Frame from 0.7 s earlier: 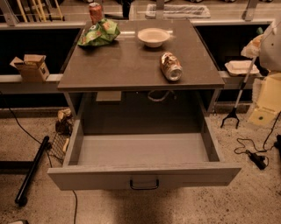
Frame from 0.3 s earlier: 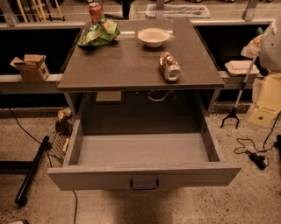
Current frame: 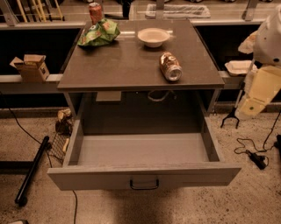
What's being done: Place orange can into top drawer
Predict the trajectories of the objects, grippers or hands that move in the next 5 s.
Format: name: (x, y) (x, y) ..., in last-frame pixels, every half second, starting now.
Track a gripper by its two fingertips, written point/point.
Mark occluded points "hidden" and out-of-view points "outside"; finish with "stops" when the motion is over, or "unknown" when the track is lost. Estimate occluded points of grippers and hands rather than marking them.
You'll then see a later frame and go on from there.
orange can: (170, 67) (170, 66) (170, 66) (169, 66) (169, 67) (171, 66) (171, 66) (172, 66) (172, 65) (172, 64) (174, 62)
robot gripper with yellow fingers: (241, 116)/(240, 49) (219, 86)/(229, 36) (207, 74)/(224, 32) (200, 70)/(221, 33) (194, 66)/(218, 34) (172, 64)/(203, 39) (159, 65)/(194, 45) (155, 69)/(190, 56) (158, 72)/(185, 62) (164, 71)/(181, 63) (167, 68)/(180, 59)

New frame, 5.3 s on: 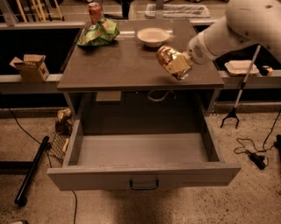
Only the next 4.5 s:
orange can: (174, 63) (172, 67) (172, 67) (175, 86) (171, 103) (163, 118) (154, 128) (143, 135) (137, 137) (135, 136)
robot gripper with yellow fingers: (169, 71)/(178, 59) (169, 77)/(176, 63) (169, 77)/(176, 63) (172, 97)/(178, 82) (169, 113)/(174, 99) (163, 128)/(166, 114) (154, 137)/(157, 123) (143, 143)/(147, 130) (137, 145)/(140, 132) (135, 144)/(138, 131)

